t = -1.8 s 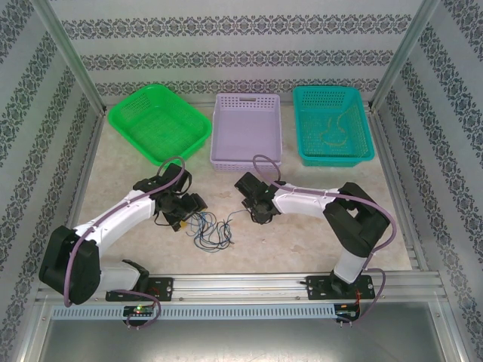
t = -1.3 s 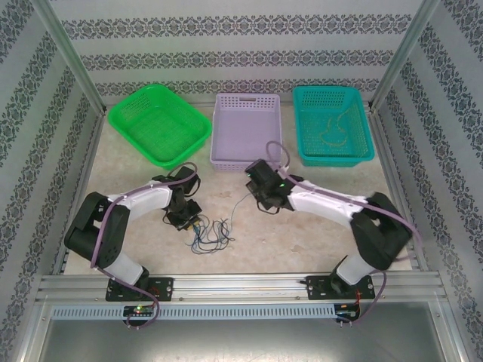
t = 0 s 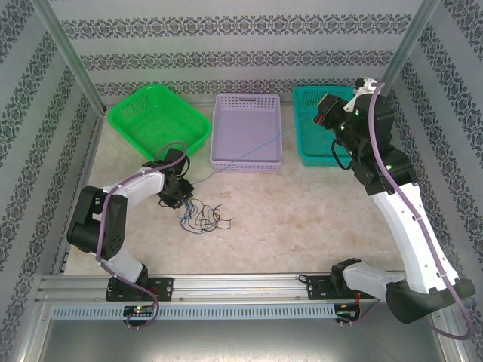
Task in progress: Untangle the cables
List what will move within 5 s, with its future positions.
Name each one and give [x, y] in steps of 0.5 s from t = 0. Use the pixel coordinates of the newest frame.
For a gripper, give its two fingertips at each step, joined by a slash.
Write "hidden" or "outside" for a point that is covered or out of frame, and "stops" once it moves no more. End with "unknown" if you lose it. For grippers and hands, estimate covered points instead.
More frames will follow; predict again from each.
blue cable: [243, 157] [259, 151] [276, 146] [292, 140] [257, 154] [249, 158] [246, 154] [255, 120] [252, 106] [247, 96] [245, 99]
robot's left gripper: [184, 202]/[187, 199] [179, 206]/[182, 203] [176, 206]/[188, 196] [180, 155]/[194, 144] [205, 138]/[219, 135] [238, 122]/[254, 128] [253, 109]/[253, 110] [247, 65]/[248, 65] [232, 12]/[232, 12] [227, 15]/[228, 15] [237, 42]/[237, 42]
robot's right gripper: [326, 99]/[327, 99] [359, 56]/[360, 57] [340, 48]/[341, 48] [327, 50]/[328, 50] [274, 76]/[274, 76] [260, 89]/[261, 89] [254, 94]/[255, 94] [283, 107]/[297, 115] [258, 133]/[272, 142] [265, 126]/[280, 135] [252, 155]/[270, 156]

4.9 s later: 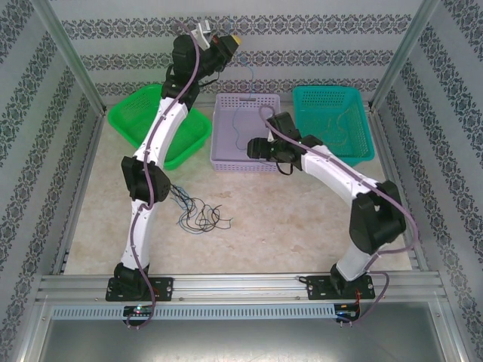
blue cable: [244, 98] [247, 101] [248, 115] [249, 137] [252, 140] stops
robot's left gripper: [236, 40]/[237, 40] [240, 44]/[240, 44] [244, 55]/[244, 55] [241, 101]/[249, 94] [218, 110]/[234, 98] [197, 167]/[206, 158] [220, 130]/[230, 126] [224, 139]/[235, 138] [228, 145]/[228, 145] [219, 143]/[219, 143] [183, 176]/[202, 168]
robot's right gripper: [253, 149]/[271, 152] [255, 154]/[267, 154] [259, 149]/[272, 149] [284, 124]/[300, 127] [286, 143]/[302, 146] [292, 147]/[307, 150] [310, 128]/[325, 134] [313, 134]/[328, 141] [311, 135]/[326, 142] [309, 136]/[324, 142] [261, 169]/[277, 169]

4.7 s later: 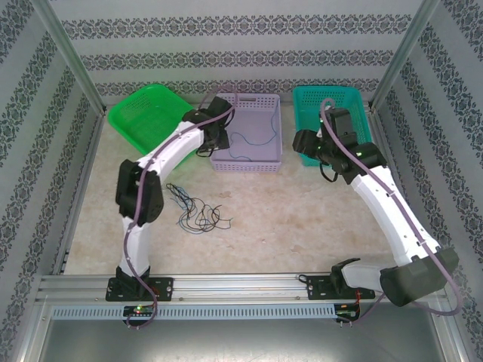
black cable: [201, 213] [201, 213] [201, 213] [210, 208] [234, 186] [257, 160] [338, 142] [332, 118] [275, 143] [263, 152] [264, 155]
robot's left gripper: [208, 147]/[221, 144] [174, 201]/[193, 190] [176, 210]/[190, 202] [183, 210]/[186, 208] [179, 210]/[179, 210] [180, 210]/[180, 209] [180, 207]/[181, 207] [179, 196]/[192, 188] [199, 127]/[212, 119] [237, 122]/[250, 118] [243, 119]/[251, 109]
robot's right gripper: [299, 140]/[316, 145] [237, 193]/[252, 193] [227, 212]/[240, 214] [230, 220]/[231, 220] [303, 154]/[304, 154] [336, 124]/[337, 125] [370, 81]/[371, 81] [359, 76]/[360, 76] [302, 91]/[303, 91] [273, 105]/[274, 105] [265, 112]/[265, 112]

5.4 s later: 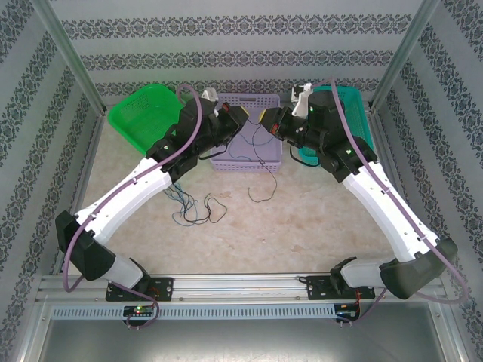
black cable: [261, 158] [241, 146] [223, 128] [212, 134] [206, 158] [212, 163] [212, 170] [205, 188] [207, 163] [209, 139] [207, 117]
blue cable: [181, 203] [181, 203] [181, 203] [181, 203] [181, 203] [181, 203] [181, 205] [180, 213] stops
green plastic basket: [159, 126] [159, 126] [159, 126] [159, 126] [159, 126] [160, 127] [165, 136] [166, 150] stops
robot's left gripper: [246, 113]/[246, 113] [214, 79]/[214, 79] [200, 54]/[200, 54] [162, 48]/[162, 48] [177, 116]/[177, 116] [188, 136]/[188, 136] [183, 164]/[184, 164] [177, 183]/[177, 183] [182, 122]/[182, 122] [187, 68]/[187, 68] [183, 29]/[183, 29]
robot's right gripper: [260, 117]/[261, 117] [284, 126]/[295, 133] [238, 194]/[253, 182] [226, 176]/[242, 166] [241, 170]/[259, 162] [256, 175]/[275, 168] [252, 181]/[270, 175] [247, 191]/[264, 186] [230, 193]/[248, 192] [227, 184]/[243, 174] [214, 168]/[231, 157]

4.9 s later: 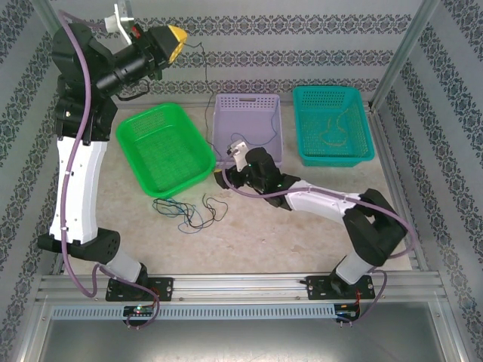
black cable: [210, 119] [194, 108] [190, 97] [185, 94] [178, 105] [171, 118] [181, 127] [180, 127] [167, 134] [160, 116] [151, 106]
robot's left gripper: [184, 35]/[184, 34] [169, 18]/[169, 18] outside [140, 1]/[140, 1] [131, 22]/[132, 22] [139, 85]/[139, 85] [146, 106]/[146, 106] [140, 109]/[141, 109] [134, 102]/[134, 102] [101, 45]/[101, 45] [53, 32]/[53, 32]
robot's right gripper: [217, 171]/[235, 160] [204, 156]/[218, 149] [196, 162]/[211, 153] [205, 154]/[205, 154] [190, 146]/[191, 145] [173, 160]/[179, 159] [189, 147]/[206, 144] [191, 145]/[194, 144] [178, 157]/[184, 156] [189, 165]/[190, 164] [196, 154]/[196, 154]

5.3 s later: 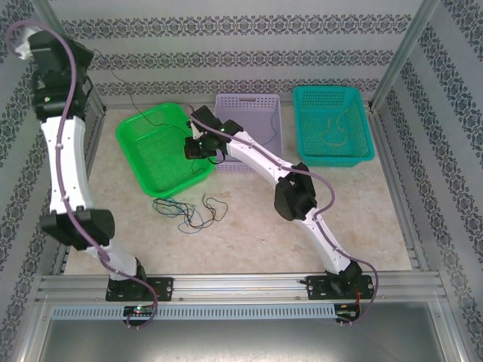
black cable: [151, 119] [155, 133] [160, 146] [165, 152] stops
robot's left gripper: [74, 48]/[74, 48] [118, 107]/[119, 107] [134, 105]/[134, 105] [139, 121]/[156, 105] [151, 151]/[163, 136] [194, 212]/[201, 204] [199, 200]/[205, 195] [190, 209]/[195, 205] [186, 215]/[191, 211] [185, 218]/[190, 214] [181, 223]/[194, 213]
robot's right gripper: [188, 155]/[189, 155] [181, 164]/[191, 163] [187, 153]/[199, 151] [212, 148]/[226, 145] [233, 174]/[246, 172] [227, 202]/[235, 204] [224, 206]/[231, 207] [218, 209]/[227, 208] [227, 209]/[238, 208] [225, 210]/[234, 209] [239, 203]/[239, 203]

